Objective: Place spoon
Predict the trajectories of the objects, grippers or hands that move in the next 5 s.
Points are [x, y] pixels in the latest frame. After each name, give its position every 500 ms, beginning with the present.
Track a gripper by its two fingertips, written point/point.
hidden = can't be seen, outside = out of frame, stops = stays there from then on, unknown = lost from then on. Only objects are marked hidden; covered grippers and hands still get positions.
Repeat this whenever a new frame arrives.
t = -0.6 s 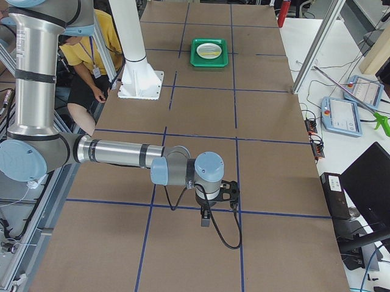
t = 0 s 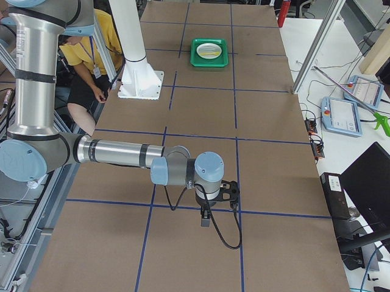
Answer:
right gripper: outside outside [219, 17]/[219, 15] [215, 40]/[215, 38] [212, 52]/[212, 51] [209, 55]/[209, 53] [209, 55]/[209, 54] [209, 56]/[209, 55] [209, 58]/[209, 57] stops

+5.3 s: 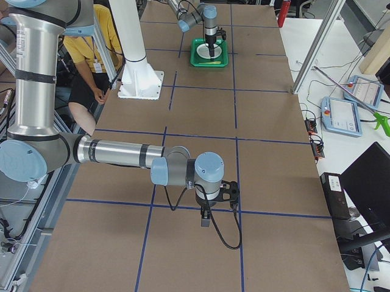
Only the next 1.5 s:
right gripper: [212, 60]/[212, 58] [219, 34]/[219, 32] outside outside

